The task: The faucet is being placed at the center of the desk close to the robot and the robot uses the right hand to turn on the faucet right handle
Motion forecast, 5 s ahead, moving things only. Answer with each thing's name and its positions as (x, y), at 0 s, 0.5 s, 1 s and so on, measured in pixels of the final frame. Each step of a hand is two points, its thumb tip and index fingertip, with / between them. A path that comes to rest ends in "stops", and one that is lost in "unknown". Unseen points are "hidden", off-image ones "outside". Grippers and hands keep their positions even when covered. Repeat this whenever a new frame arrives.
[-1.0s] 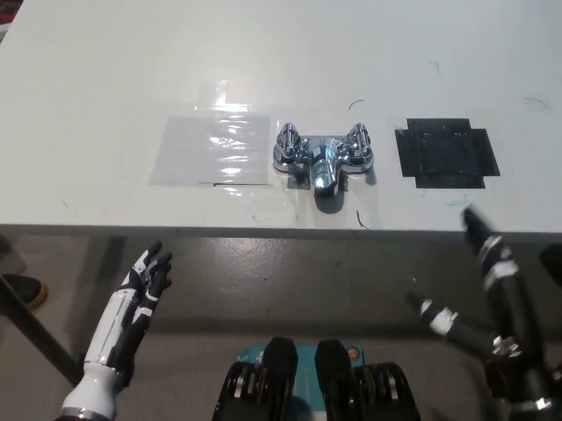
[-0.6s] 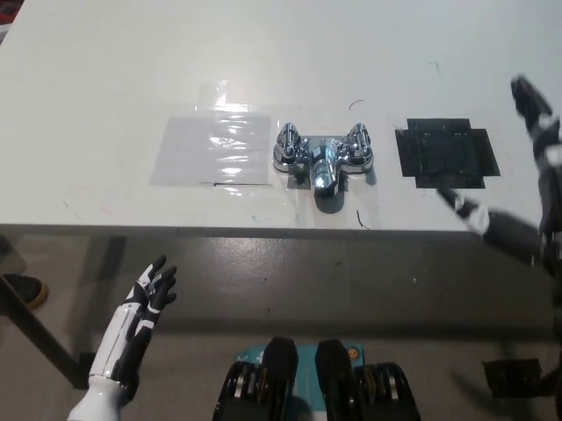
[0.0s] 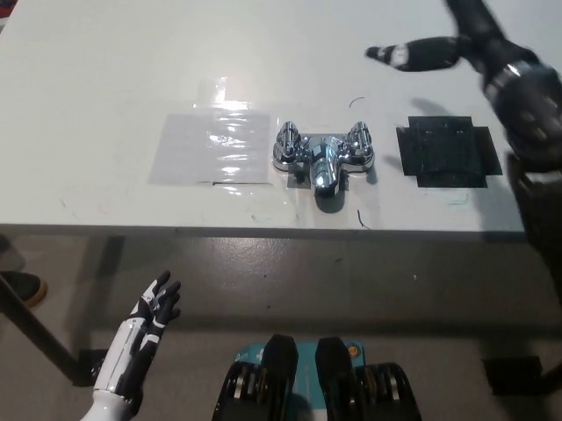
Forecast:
chrome faucet lever handle: (360, 139) (360, 139) (360, 139) (360, 139) (360, 139) (360, 139) (361, 139) (362, 139) (370, 137) (373, 135) (378, 132)
left hand: (177, 296)/(168, 272) (179, 298)/(171, 275) (177, 297)/(169, 274) (177, 294)/(168, 271) (176, 290)/(167, 267) (175, 285)/(167, 263) (174, 283)/(166, 260) (174, 279)/(166, 256) (173, 276)/(165, 253) (173, 271)/(165, 248) (172, 267)/(164, 244)
right hand: (367, 53)/(421, 0) (335, 110)/(341, 32) (332, 117)/(334, 44) (348, 121)/(346, 53) (356, 133)/(355, 66) (356, 144)/(354, 81) (355, 146)/(358, 89) (354, 146)/(369, 96) (361, 144)/(379, 103) (364, 142)/(384, 104) (378, 144)/(403, 105)

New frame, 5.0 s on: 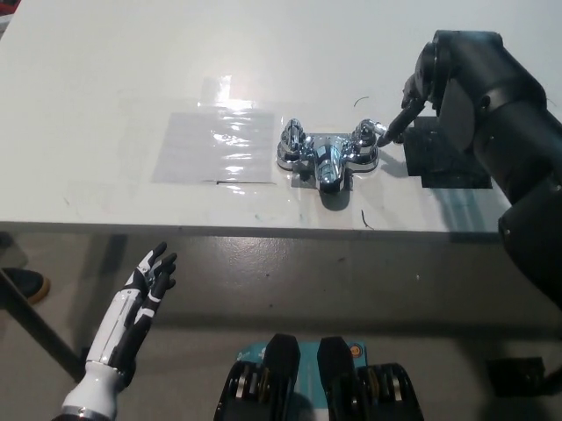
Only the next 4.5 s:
left hand: (172, 267)/(164, 244) (172, 266)/(164, 243) (173, 266)/(165, 243) (173, 264)/(165, 241) (172, 265)/(165, 242) (173, 270)/(166, 248) (174, 271)/(167, 249) (177, 256)/(169, 233) (178, 253)/(170, 230) (177, 285)/(169, 262)
right hand: (378, 144)/(403, 105) (391, 142)/(412, 105) (406, 139)/(423, 96) (439, 90)/(456, 43) (541, 35)/(547, 11) (477, 42)/(529, 18) (443, 200)/(482, 105) (412, 288)/(469, 184) (417, 315)/(470, 228) (426, 352)/(469, 289)

